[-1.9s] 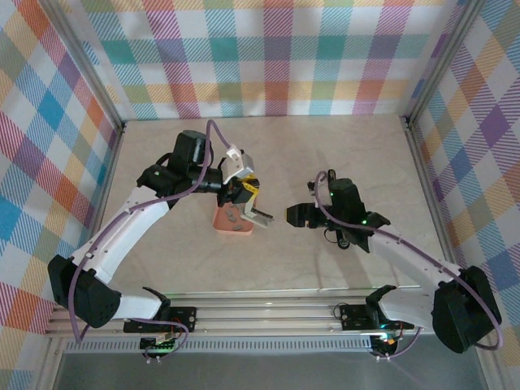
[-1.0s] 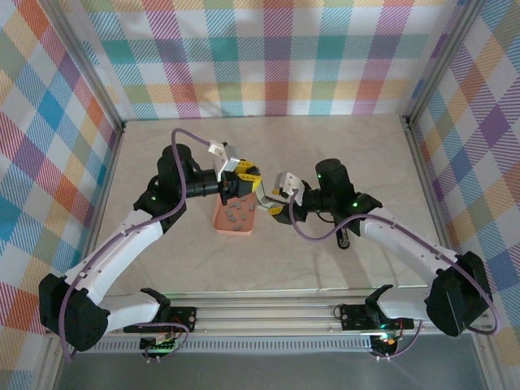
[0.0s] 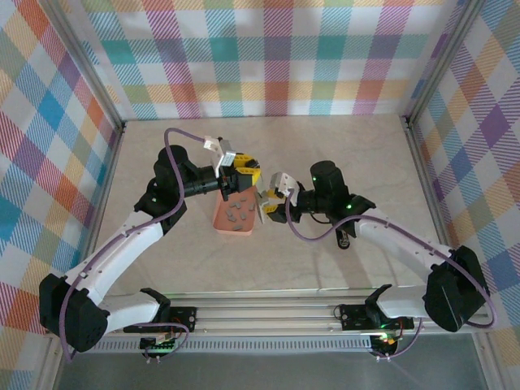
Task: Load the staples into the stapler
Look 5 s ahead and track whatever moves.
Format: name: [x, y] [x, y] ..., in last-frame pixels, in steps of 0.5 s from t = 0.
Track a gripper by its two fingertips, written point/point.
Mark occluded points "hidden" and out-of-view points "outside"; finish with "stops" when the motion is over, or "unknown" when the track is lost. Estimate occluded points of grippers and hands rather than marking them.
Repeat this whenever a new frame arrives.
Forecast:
white stapler: [260, 196] [264, 195] [268, 195] [270, 196] [271, 196] [295, 198] [306, 204] [314, 208] stops
robot's left gripper: [257, 164]/[260, 171] [259, 167]/[262, 175] [262, 169]/[264, 177] [263, 171]/[264, 179] [263, 169]/[265, 177] [233, 160]/[253, 174] [211, 182]/[238, 183] [207, 195]/[234, 194] [212, 194]/[238, 192] [221, 197]/[246, 194] [232, 204]/[255, 200]
robot's right gripper: [263, 210]/[266, 196] [275, 199]/[278, 180] [270, 207]/[269, 190] [267, 206]/[266, 194] [267, 203]/[266, 198] [285, 205]/[287, 202] [301, 204]/[305, 203] [308, 206]/[313, 206] [314, 203]/[318, 203] [313, 203]/[318, 203] [308, 200]/[319, 200]

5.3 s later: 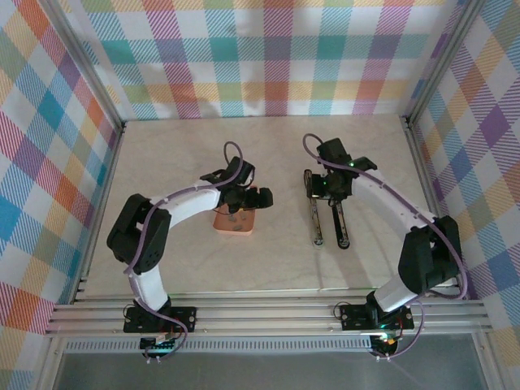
pink tray: [236, 209] [241, 211] [263, 220] [265, 221] [265, 220] stops
staple strip: [243, 216] hidden hidden [268, 229] stops
robot's left gripper: [246, 206]/[269, 203] [261, 215]/[283, 213] [281, 228]/[304, 228] [249, 206]/[273, 202] [240, 217]/[262, 213] [243, 225]/[264, 219] [235, 220]/[257, 213] [200, 223]/[225, 213] [186, 229]/[212, 218] stops
robot's right gripper: [312, 192]/[323, 193] [315, 199]/[326, 200] [318, 199]/[329, 200] [300, 210]/[314, 216] [283, 212]/[295, 220] [275, 199]/[285, 206] [279, 195]/[291, 199] [267, 200]/[278, 199] [262, 215]/[271, 214] [262, 220]/[271, 218] [263, 222]/[271, 221]

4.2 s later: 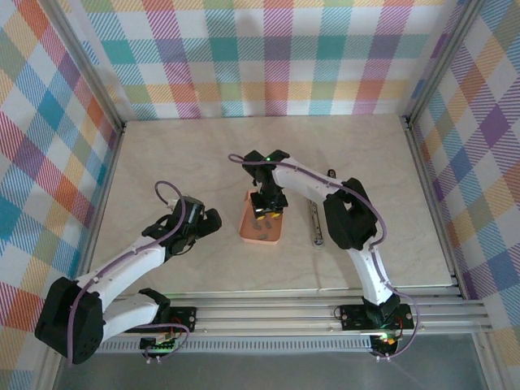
robot's left gripper: [187, 229]/[213, 218] [186, 231]/[213, 220] [187, 231]/[213, 220] [190, 227]/[215, 216] [189, 226]/[215, 216] [192, 220]/[218, 210] [222, 206]/[248, 203] [241, 201]/[268, 200] stops
robot's right gripper: [262, 217]/[271, 216] [263, 221]/[271, 220] [264, 223]/[271, 222] [265, 223]/[272, 221] [266, 223]/[270, 221] [264, 211]/[268, 210] [304, 211]/[308, 210] [318, 224]/[322, 224] [317, 229]/[321, 229] stops

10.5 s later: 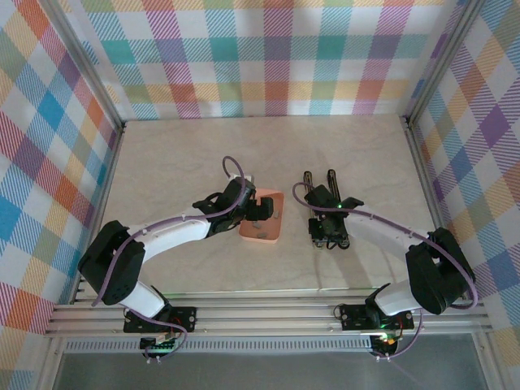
robot's right gripper: [317, 236]/[322, 235] [320, 225]/[326, 226] [318, 230]/[324, 231] [318, 233]/[323, 234] [315, 233]/[320, 235] [315, 231]/[324, 233] [312, 233]/[320, 236] [311, 233]/[319, 235] [315, 227]/[322, 229] [315, 231]/[321, 233] [314, 225]/[321, 228]

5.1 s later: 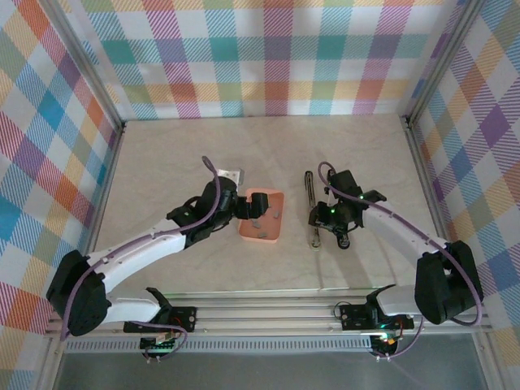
robot's left gripper: [236, 196]/[264, 198] [249, 181]/[275, 183] [243, 160]/[270, 160] [240, 161]/[267, 164] [241, 160]/[267, 162] [239, 157]/[265, 159] [232, 155]/[257, 155] [205, 158]/[232, 153] [178, 172]/[203, 163] [171, 172]/[196, 162] [174, 174]/[198, 164]
robot's right gripper: [312, 222]/[319, 224] [313, 221]/[319, 224] [318, 229]/[324, 234] [319, 241]/[325, 249] [317, 234]/[322, 242] [317, 235]/[321, 241] [317, 208]/[323, 215] [278, 187]/[286, 190] [255, 216]/[265, 215] [256, 212]/[265, 211] [262, 209]/[270, 207]

